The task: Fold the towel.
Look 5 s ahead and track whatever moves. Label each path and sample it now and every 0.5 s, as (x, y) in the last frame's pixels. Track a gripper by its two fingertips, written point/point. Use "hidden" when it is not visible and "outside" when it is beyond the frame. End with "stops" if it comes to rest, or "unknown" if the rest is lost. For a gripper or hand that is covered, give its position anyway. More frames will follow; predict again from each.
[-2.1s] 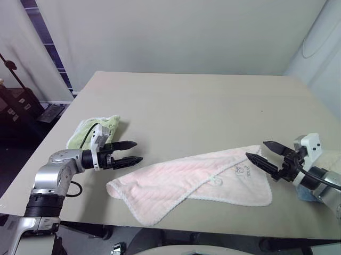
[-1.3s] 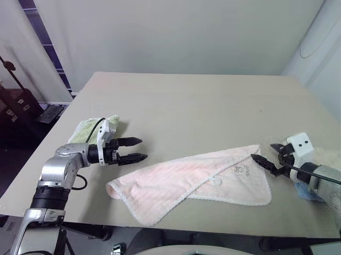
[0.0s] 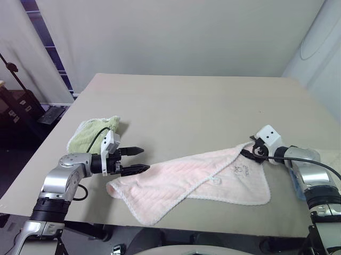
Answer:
pink towel: (190, 181) (189, 178) (188, 154) (202, 137) (206, 136) (210, 134) (210, 135) (207, 133) (205, 125) (203, 117) (199, 118)
left gripper: (144, 150)/(150, 167) (143, 149)/(149, 166) (153, 142)/(158, 160) (181, 143)/(184, 164) (194, 161)/(195, 182) (198, 175)/(198, 193) (194, 177)/(195, 179) (184, 152)/(184, 154) (165, 130)/(165, 132) (146, 109)/(146, 111) (127, 103)/(127, 105)
right gripper: (240, 152)/(250, 137) (250, 137)/(255, 133) (249, 85)/(254, 80) (251, 74)/(256, 71) (253, 80)/(256, 77) (255, 85)/(258, 83) (256, 90)/(259, 87) (258, 92)/(261, 89) (263, 99)/(265, 97) (268, 106)/(270, 104) (271, 123)/(272, 122)

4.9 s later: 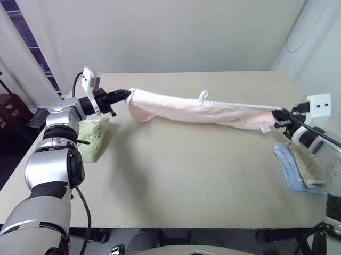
pink towel: (201, 110) (190, 150) (190, 169) (191, 161) (191, 159) (191, 159) (192, 159) (192, 158) (192, 155) stops
left gripper: (131, 91)/(131, 94) (112, 147)/(112, 149) (113, 163)/(113, 165) (121, 142)/(121, 144) (122, 136)/(126, 140) (121, 134)/(131, 141) (130, 139)/(138, 147) (134, 142)/(136, 143) (133, 138)/(135, 140) (129, 133)/(134, 136) (130, 132)/(135, 135)
right gripper: (272, 112)/(273, 110) (266, 170)/(268, 168) (273, 195)/(276, 192) (262, 161)/(264, 160) (250, 150)/(258, 148) (243, 145)/(260, 143) (240, 144)/(257, 141) (241, 146)/(255, 143) (245, 143)/(249, 141) (240, 140)/(251, 139) (239, 138)/(247, 142)

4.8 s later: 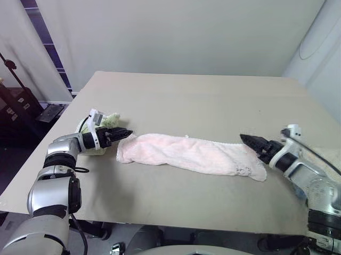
pink towel: (192, 155) (191, 154) (190, 154) (190, 154) (191, 155) (191, 156) (180, 155) (166, 155) stops
left gripper: (127, 129)/(133, 132) (133, 136)/(138, 140) (139, 143)/(143, 149) (142, 146)/(145, 154) (141, 144)/(144, 151) (140, 141)/(143, 148) (140, 140)/(144, 147) (140, 141)/(144, 147) (143, 127)/(145, 131) (167, 135)/(167, 138) (178, 156)/(179, 157)
right gripper: (240, 134)/(249, 136) (238, 143)/(245, 151) (236, 151)/(241, 165) (240, 153)/(243, 170) (246, 153)/(249, 164) (241, 153)/(244, 157) (214, 155)/(216, 156) (181, 165)/(184, 164) (185, 151)/(192, 147) (190, 144)/(195, 141) (194, 145)/(196, 144)

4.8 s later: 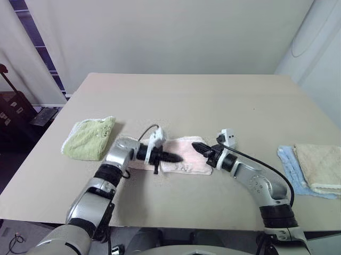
pink towel: (164, 155) (164, 155) (164, 155) (162, 155) (165, 156) (183, 153) (185, 150) (185, 148) (186, 147) (187, 147) (190, 146)
left gripper: (182, 158)/(183, 160) (173, 151)/(173, 153) (163, 144)/(163, 146) (145, 144)/(145, 146) (136, 146)/(137, 147) (130, 152)/(132, 152) (134, 160)/(136, 159) (138, 159)/(144, 158) (145, 161)/(151, 159) (148, 158)/(151, 158) (141, 145)/(143, 145)
right gripper: (192, 144)/(193, 143) (197, 146)/(200, 146) (202, 148)/(206, 148) (194, 156)/(199, 158) (196, 160)/(201, 162) (216, 154)/(221, 157) (217, 148)/(221, 152) (216, 145)/(220, 149) (217, 142)/(221, 146) (219, 143)/(222, 147) (222, 148)/(226, 153)

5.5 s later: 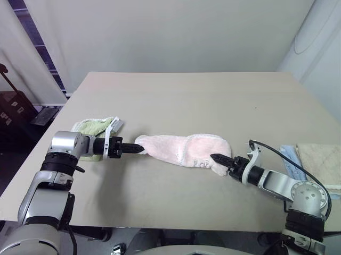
pink towel: (186, 151) (186, 151) (184, 152) (196, 152) (204, 153) stops
left gripper: (143, 149)/(144, 149) (140, 147)/(142, 147) (139, 146)/(140, 146) (173, 147)/(175, 148) (201, 154)/(202, 159) (216, 152)/(216, 162) (211, 128)/(210, 139) (196, 133)/(196, 134) (207, 150)/(207, 151) (199, 156)/(199, 158) (181, 147)/(185, 152)
right gripper: (210, 155)/(214, 159) (233, 155)/(238, 163) (234, 154)/(238, 159) (234, 156)/(239, 160) (238, 157)/(241, 162) (244, 153)/(246, 158) (250, 130)/(251, 134) (216, 124)/(217, 124) (206, 145)/(208, 144) (206, 144)/(208, 144) (217, 131)/(219, 133)

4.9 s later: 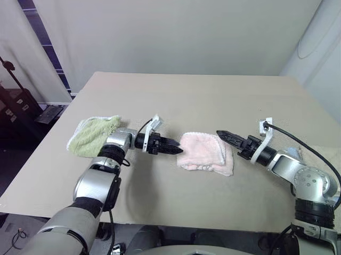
pink towel: (205, 153) (206, 153) (210, 153) (214, 153) (192, 131) (155, 93) (106, 99) (97, 114) (96, 119) (78, 96) (76, 125)
left gripper: (180, 145)/(183, 151) (184, 157)/(192, 156) (193, 157)/(199, 155) (201, 156)/(207, 155) (185, 133)/(188, 131) (152, 95)/(154, 92) (107, 100)/(108, 97) (96, 116)/(97, 113) (96, 122)/(97, 118) (83, 98)/(83, 94) (76, 130)/(77, 126)
right gripper: (216, 131)/(219, 134) (217, 128)/(220, 132) (222, 129)/(225, 134) (228, 131)/(230, 136) (225, 130)/(228, 135) (218, 127)/(220, 131) (208, 127)/(210, 131) (204, 130)/(207, 134) (206, 134)/(208, 138) (204, 137)/(207, 141) (202, 137)/(206, 141)

